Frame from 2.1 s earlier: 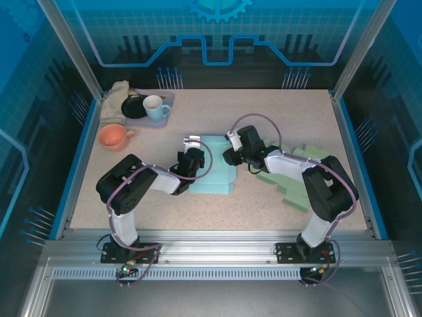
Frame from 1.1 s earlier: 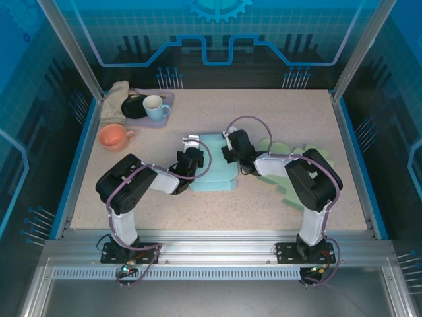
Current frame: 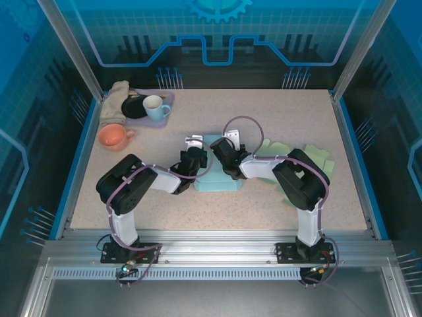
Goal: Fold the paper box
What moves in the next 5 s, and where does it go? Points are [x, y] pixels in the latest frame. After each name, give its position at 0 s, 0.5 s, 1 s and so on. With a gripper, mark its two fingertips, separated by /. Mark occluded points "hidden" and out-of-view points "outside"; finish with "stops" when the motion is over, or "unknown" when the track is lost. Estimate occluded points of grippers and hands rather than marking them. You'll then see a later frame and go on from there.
robot's left gripper: [197, 147]/[198, 147] [194, 146]/[195, 146] [195, 147]/[196, 147] [195, 147]/[196, 147] [194, 146]/[195, 146] [194, 147]/[195, 147] [194, 147]/[195, 147] [194, 147]/[196, 148] [192, 152]/[198, 154] [175, 159]/[189, 156] [175, 186]/[187, 181]
robot's right gripper: [234, 147]/[240, 147] [230, 152]/[236, 151] [234, 147]/[237, 147] [231, 151]/[238, 150] [229, 150]/[240, 149] [232, 133]/[242, 133] [228, 138]/[234, 139] [228, 138]/[233, 138] [229, 139]/[234, 139] stops

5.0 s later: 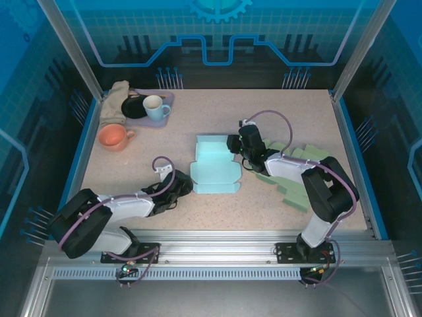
light blue paper box: [216, 165] [214, 163] [214, 163] [212, 153] [209, 135] [205, 119] [168, 147] [183, 150] [198, 153] [204, 153] [207, 150]
robot's left gripper: [175, 186]/[187, 181] [179, 184]/[190, 179] [190, 192]/[201, 188] [204, 178]/[204, 178] [194, 157]/[194, 157] [181, 132]/[182, 133] [182, 139]/[182, 140] [202, 140]/[202, 146] [198, 125]/[201, 137] [196, 123]/[199, 133] [204, 129]/[205, 133]
robot's right gripper: [231, 138]/[237, 139] [233, 138]/[239, 139] [233, 138]/[238, 139] [235, 139]/[241, 139] [245, 139]/[256, 140] [270, 144]/[284, 144] [271, 145]/[285, 145] [271, 145]/[285, 145] [263, 148]/[277, 147] [248, 148]/[261, 146] [235, 150]/[245, 147]

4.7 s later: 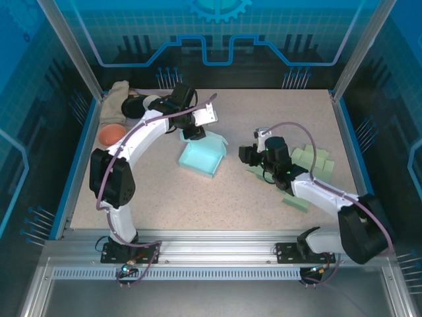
light blue paper box: [204, 153] [208, 149] [208, 152] [208, 155] [208, 159] [206, 162] [207, 164] [204, 168] [201, 161] [201, 164] [202, 166]
robot's left gripper: [201, 125]/[203, 134] [206, 133]/[206, 133] [206, 136]/[206, 136] [206, 140]/[207, 140] [207, 146]/[207, 147] [206, 151]/[206, 151] [206, 150]/[206, 151] [207, 154]/[207, 154] [199, 129]/[206, 136] [167, 119]/[183, 115] [172, 142]/[187, 136]
robot's right gripper: [242, 147]/[254, 145] [233, 152]/[243, 150] [242, 146]/[252, 144] [232, 148]/[240, 144] [225, 155]/[230, 150] [223, 159]/[228, 151] [221, 162]/[225, 152] [222, 161]/[223, 160] [220, 155]/[220, 155] [220, 160]/[220, 160] [221, 161]/[221, 161]

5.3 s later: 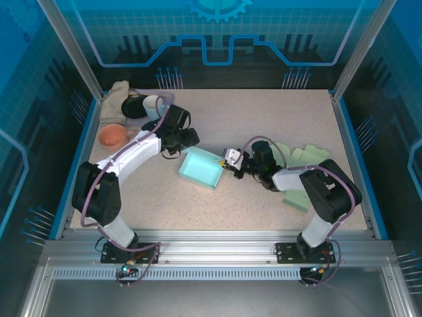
robot's left gripper: [179, 147]/[194, 141] [189, 149]/[200, 143] [184, 158]/[195, 153] [181, 157]/[192, 152] [177, 162]/[189, 155] [173, 167]/[186, 160] [171, 173]/[186, 165] [163, 175]/[179, 165] [169, 176]/[188, 165] [176, 177]/[196, 166] [177, 178]/[196, 167]
robot's right gripper: [221, 161]/[221, 161] [221, 160]/[221, 160] [219, 168]/[222, 161] [224, 160]/[228, 153] [223, 142]/[231, 140] [216, 158]/[227, 157] [213, 166]/[225, 164] stops

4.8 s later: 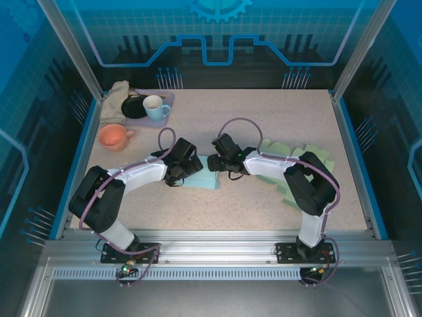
light blue paper box: [198, 171] [199, 171] [200, 169] [200, 168] [200, 168] [200, 168] [200, 167] [201, 165] [202, 164] stops
robot's left gripper: [177, 178]/[196, 167] [178, 178]/[196, 168] [180, 176]/[198, 165] [181, 176]/[198, 165] [181, 176]/[198, 165] [181, 176]/[198, 165] [181, 175]/[198, 165] [182, 174]/[199, 163] [183, 172]/[199, 161] stops
robot's right gripper: [212, 163]/[223, 162] [212, 163]/[223, 162] [211, 173]/[222, 171] [212, 182]/[221, 181] [212, 184]/[219, 183] [213, 183]/[220, 182] [214, 183]/[220, 182] [215, 181]/[221, 178] [215, 176]/[222, 173] [219, 169]/[226, 167] [221, 165]/[226, 165]

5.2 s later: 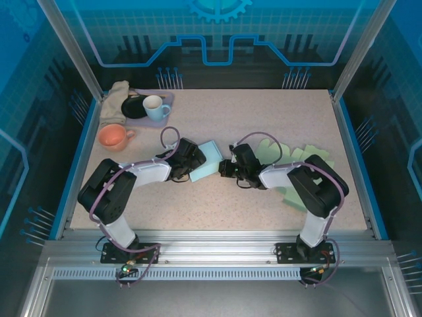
light blue paper box: [202, 161] [201, 159] [200, 162] [199, 163] [200, 164] [200, 164] [202, 165] [206, 167] [209, 168] stops
robot's left gripper: [185, 170]/[200, 160] [185, 169]/[200, 158] [182, 177]/[201, 168] [174, 158]/[195, 151] [177, 151]/[197, 148] [184, 154]/[202, 150] [196, 153]/[212, 153] [201, 157]/[217, 156] [197, 161]/[215, 159] [182, 161]/[201, 155] [183, 176]/[203, 170]
robot's right gripper: [220, 167]/[221, 167] [217, 164]/[217, 164] [220, 164]/[220, 164] [225, 163]/[225, 163] [224, 160]/[224, 160] [222, 161]/[222, 161] [222, 161]/[222, 161] [224, 160]/[224, 160] [224, 160]/[224, 160] [230, 166]/[230, 166] [228, 180]/[228, 180]

